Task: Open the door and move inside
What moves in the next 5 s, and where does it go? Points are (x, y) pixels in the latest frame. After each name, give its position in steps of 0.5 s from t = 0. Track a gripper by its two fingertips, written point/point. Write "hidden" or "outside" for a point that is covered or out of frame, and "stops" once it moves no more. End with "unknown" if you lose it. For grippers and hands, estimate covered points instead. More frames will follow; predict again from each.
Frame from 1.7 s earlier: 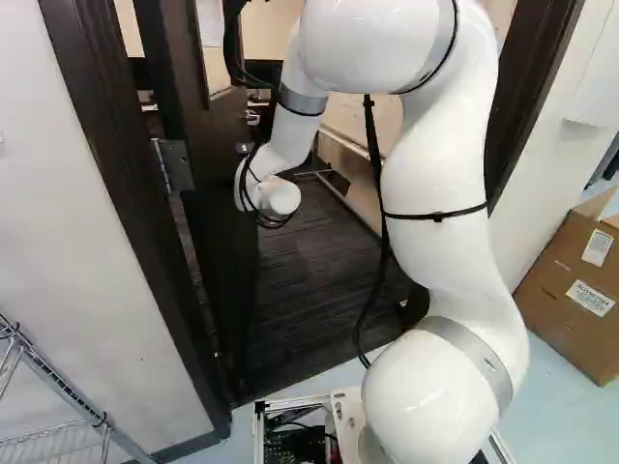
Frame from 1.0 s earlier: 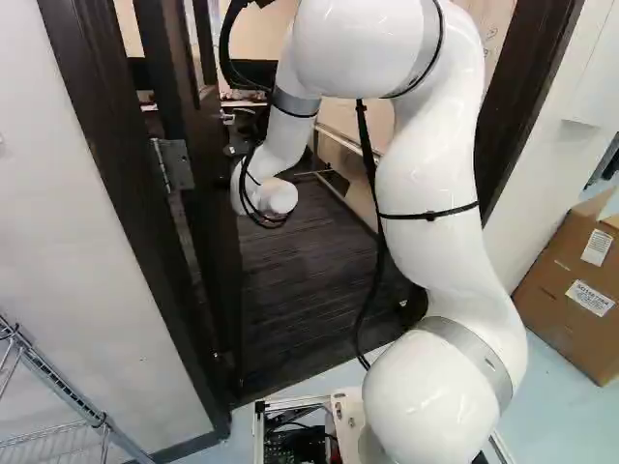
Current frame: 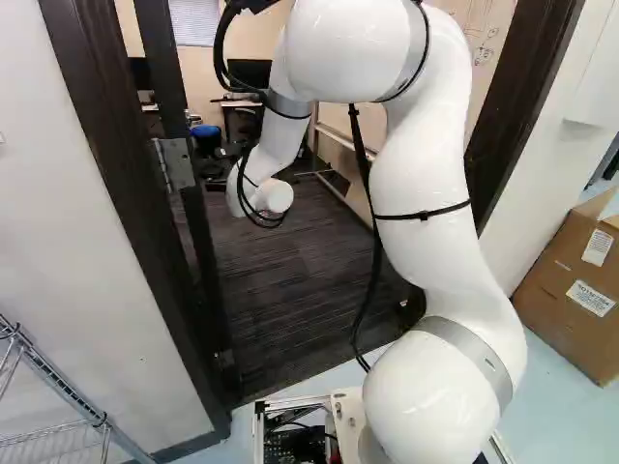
robot's right gripper: (210, 180)/(244, 170) (210, 180)/(244, 170) (218, 178)/(253, 169) (229, 176)/(263, 169) (235, 176)/(269, 169) (250, 176)/(284, 170) (272, 180)/(308, 175) (296, 191)/(335, 187) (311, 202)/(352, 199) (319, 209)/(361, 207) (320, 210)/(362, 208)

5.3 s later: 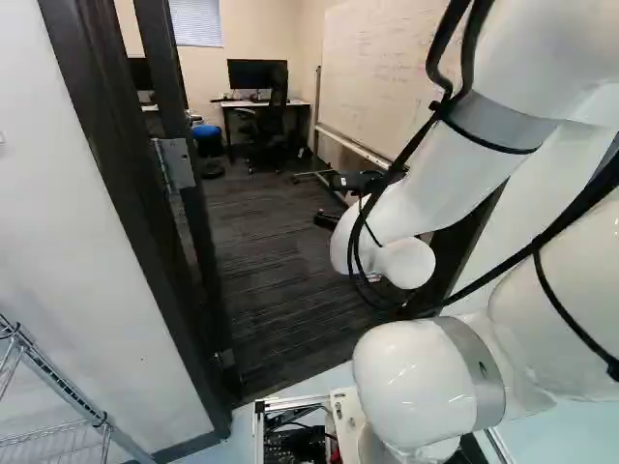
dark wooden door: (182, 176) (178, 180) (165, 188) (146, 199) (138, 211) (136, 220) (136, 230) (131, 242) (118, 255) (107, 267) (94, 278)

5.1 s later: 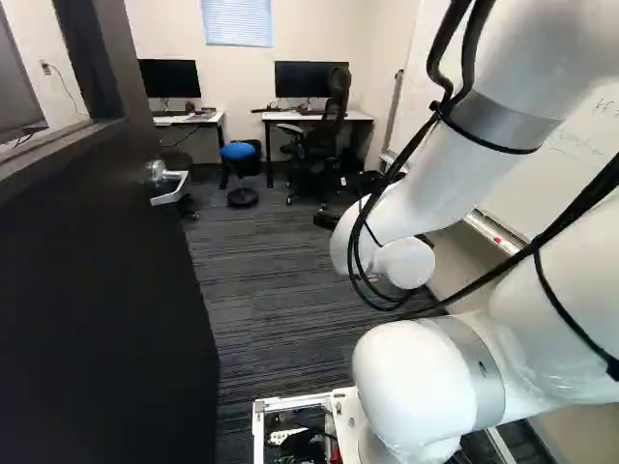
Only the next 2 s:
dark wooden door: (91, 280) (75, 300) (65, 341) (59, 390) (53, 420)

